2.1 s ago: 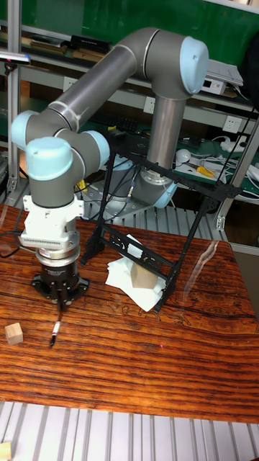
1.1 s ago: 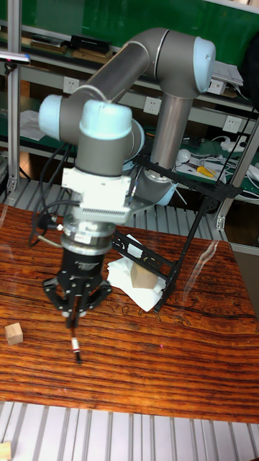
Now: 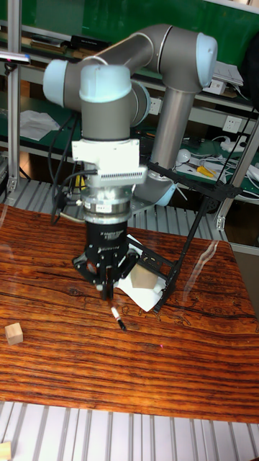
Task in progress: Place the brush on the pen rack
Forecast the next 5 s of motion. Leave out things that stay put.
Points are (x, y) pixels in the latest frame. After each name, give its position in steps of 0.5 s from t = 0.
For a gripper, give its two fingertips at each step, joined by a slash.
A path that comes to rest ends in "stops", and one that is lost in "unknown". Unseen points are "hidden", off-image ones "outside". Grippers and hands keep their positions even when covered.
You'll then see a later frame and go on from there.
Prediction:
calligraphy brush with white label: (108, 297) (113, 286) (119, 276) (132, 270) (141, 268) (146, 264) (151, 259) (150, 255) (141, 253) (129, 253) (122, 252)
black two-finger gripper: (105, 299)/(111, 299) (111, 289)/(117, 287) (118, 278)/(122, 276) (132, 272)/(135, 270) (141, 270)/(144, 267) (147, 266)/(150, 262) (152, 261)/(156, 257) (152, 257)/(156, 253) (143, 255)/(147, 251) (132, 255)/(135, 251) (125, 254)/(129, 250)

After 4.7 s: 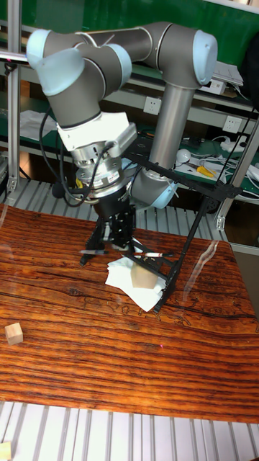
calligraphy brush with white label: (127, 254) (120, 251) (117, 248) (131, 242) (140, 239) (140, 239) (139, 241) (138, 243) (137, 245) (135, 247) (134, 249)
black two-finger gripper: (129, 255)/(133, 251) (123, 253)/(126, 249) (121, 250)/(124, 246) (135, 244)/(138, 240) (143, 241)/(146, 236) (144, 240)/(147, 236) (143, 242)/(146, 238) (142, 245)/(145, 240) (140, 247)/(143, 242) (138, 249)/(141, 245) (137, 251)/(140, 246)

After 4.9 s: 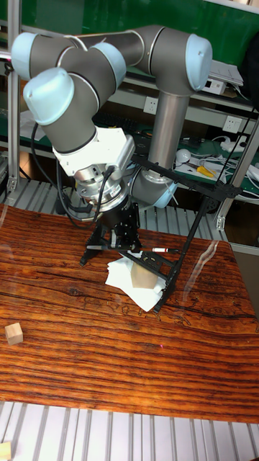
calligraphy brush with white label: (133, 249) (137, 249) (140, 249) (146, 248) (151, 246) (149, 242) (146, 238) (145, 234) (145, 230) (145, 227) (143, 227)
black two-finger gripper: (136, 251)/(140, 246) (140, 251)/(143, 247) (143, 251)/(147, 247) (148, 250)/(152, 246) (154, 247)/(157, 243) (151, 243)/(155, 239) (149, 239)/(152, 235) (148, 235)/(151, 230) (148, 231)/(151, 226) (148, 228)/(150, 223) (147, 229)/(150, 224)

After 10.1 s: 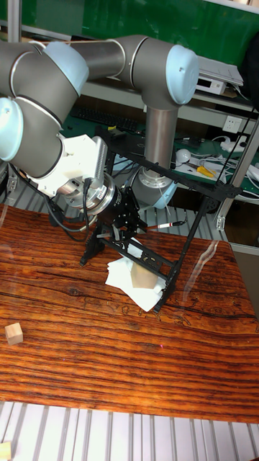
calligraphy brush with white label: (140, 230) (139, 229) (139, 227) (139, 229) (140, 232) (142, 234) (144, 236) (146, 238) (150, 236) (155, 234) (157, 232)
black two-finger gripper: (143, 231)/(146, 226) (143, 230)/(146, 225) (142, 229)/(145, 224) (142, 231)/(145, 226) (143, 234)/(146, 229) (145, 236)/(148, 230) (148, 237)/(150, 232) (150, 239)/(152, 233) (154, 237)/(156, 232) (159, 235)/(160, 229) (162, 232)/(163, 227)

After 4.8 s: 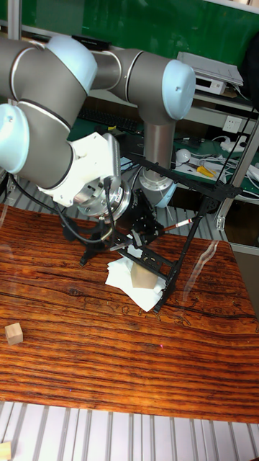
calligraphy brush with white label: (157, 233) (157, 231) (156, 228) (155, 227) (152, 229) (150, 232) (148, 232) (148, 229) (148, 228) (148, 228) (145, 232)
black two-finger gripper: (162, 233)/(163, 228) (162, 230)/(163, 225) (162, 227)/(162, 222) (162, 225)/(161, 220) (159, 227)/(158, 223) (157, 230)/(156, 225) (155, 229)/(154, 225) (155, 227)/(154, 223) (155, 226)/(154, 221) (154, 226)/(153, 221) (152, 229)/(151, 225)

